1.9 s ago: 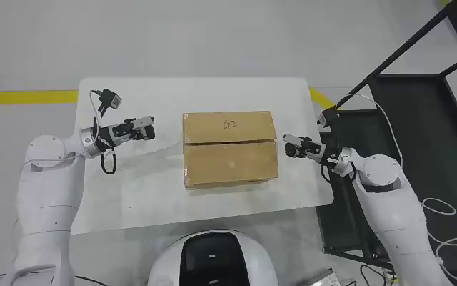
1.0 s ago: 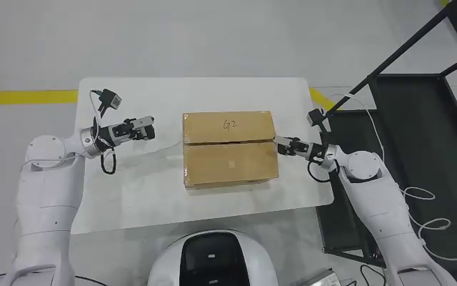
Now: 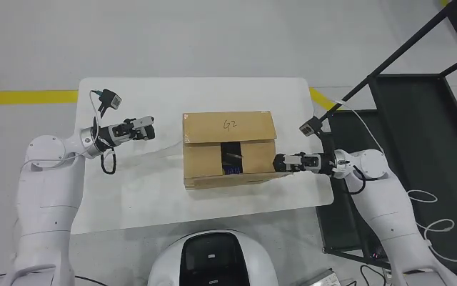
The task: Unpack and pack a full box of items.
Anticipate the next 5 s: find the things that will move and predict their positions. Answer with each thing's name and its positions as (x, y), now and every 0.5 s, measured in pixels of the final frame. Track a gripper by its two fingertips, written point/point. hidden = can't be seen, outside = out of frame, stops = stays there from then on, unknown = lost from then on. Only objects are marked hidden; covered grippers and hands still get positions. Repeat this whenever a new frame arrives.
robot's left gripper: (157, 127)/(151, 119) (157, 127)/(151, 119) (157, 127)/(151, 119) (157, 127)/(151, 119) (160, 129)/(157, 123) (187, 147)/(179, 138) (191, 144)/(183, 135) (200, 155)/(194, 140) (200, 138)/(189, 120) (204, 106)/(192, 84) (202, 89)/(201, 66)
robot's right gripper: (286, 159)/(272, 163) (275, 199)/(272, 196) (265, 213)/(266, 210) (256, 212)/(257, 207) (272, 203)/(268, 200) (302, 177)/(282, 185) stops

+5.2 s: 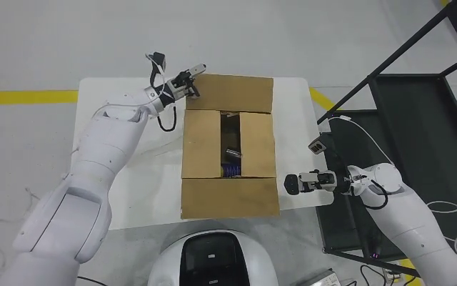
robot's left gripper: (200, 87)/(204, 65) (196, 99)/(207, 76) (191, 105)/(200, 81) (180, 102)/(177, 81) (165, 132)/(152, 118) (156, 139)/(139, 129) (160, 143)/(155, 137) (161, 140)/(153, 136) (157, 123)/(137, 123) (160, 136)/(150, 129) (163, 144)/(165, 135)
robot's right gripper: (303, 176)/(283, 184) (303, 176)/(283, 184) (303, 176)/(283, 184) (282, 172)/(271, 177) (235, 171)/(249, 174) (228, 168)/(243, 173) (219, 168)/(237, 173) (199, 171)/(219, 177) (167, 172)/(184, 178) (153, 187)/(178, 186) (205, 173)/(217, 179)

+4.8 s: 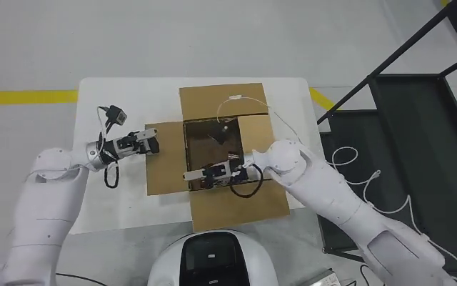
robot's left gripper: (160, 143)/(154, 131) (175, 146)/(182, 139) (180, 123)/(179, 119) (223, 135)/(237, 131) (227, 137)/(241, 135) (238, 136)/(258, 131) (244, 130)/(261, 123) (259, 125)/(269, 119) (253, 127)/(258, 122) (228, 123)/(228, 125) (174, 117)/(171, 116)
robot's right gripper: (184, 176)/(201, 180) (222, 169)/(231, 177) (240, 163)/(245, 172) (262, 158)/(263, 170) (262, 160)/(263, 172) (263, 160)/(264, 172) (250, 183)/(255, 193) (244, 177)/(246, 189) (277, 149)/(273, 159) (293, 131)/(293, 141) (288, 126)/(299, 138)

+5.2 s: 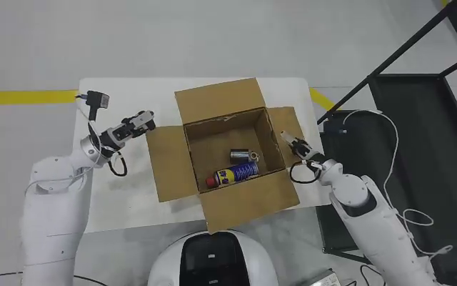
brown cardboard box: (233, 150) (224, 151) (220, 151) (216, 150) stops
silver metal cylinder: (239, 154) (231, 157) (228, 157) (224, 157) stops
blue and yellow WD-40 can: (233, 174) (221, 176) (217, 176) (213, 175) stops
small metal flange ring: (253, 157) (246, 161) (242, 162) (238, 162) hidden hidden hidden hidden hidden hidden hidden
robot's left gripper: (155, 116)/(151, 114) (128, 118)/(119, 115) (117, 126)/(102, 119) (106, 133)/(84, 131) (89, 126)/(64, 122) (88, 122)/(61, 118) stops
robot's right gripper: (281, 132)/(296, 145) (259, 146)/(274, 159) (250, 144)/(267, 155) (240, 141)/(265, 139) (211, 150)/(244, 144) (210, 150)/(244, 143) (210, 150)/(244, 143) (210, 150)/(244, 143) (205, 153)/(235, 133) (206, 163)/(225, 131) (206, 162)/(225, 130)

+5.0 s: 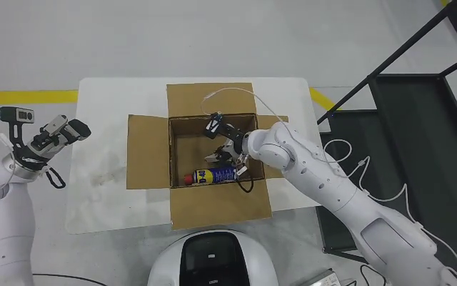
silver metal cylinder: (224, 157) (224, 157) (224, 157) (223, 156) (223, 153) (222, 151) (221, 147) (225, 142) (225, 142) (225, 142) (239, 137)
robot's right gripper: (206, 162)/(225, 130) (216, 167)/(228, 131) (216, 163)/(228, 130) (218, 165)/(227, 137) (219, 159)/(222, 147) (216, 162)/(217, 149) (218, 159)/(221, 145) (220, 156)/(223, 143) (220, 156)/(223, 143) (220, 156)/(223, 143) (221, 152)/(224, 139)

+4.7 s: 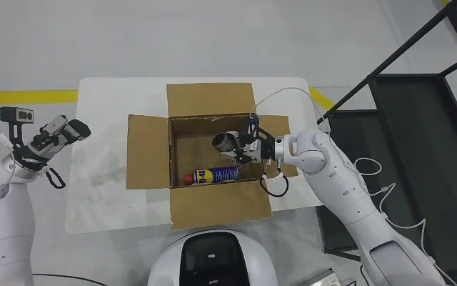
silver metal cylinder: (225, 142) (248, 134) (295, 142) (293, 144) (313, 149) (313, 148) (313, 147) (309, 150) (305, 153) (302, 156) (302, 156)
robot's right gripper: (220, 156)/(223, 143) (241, 148)/(244, 134) (285, 150)/(290, 139) (282, 151)/(289, 141) (302, 152)/(310, 146) (305, 147)/(314, 142) (302, 148)/(311, 143) (292, 153)/(301, 149) (290, 155)/(299, 151) (290, 159)/(300, 156) (286, 167)/(309, 158)

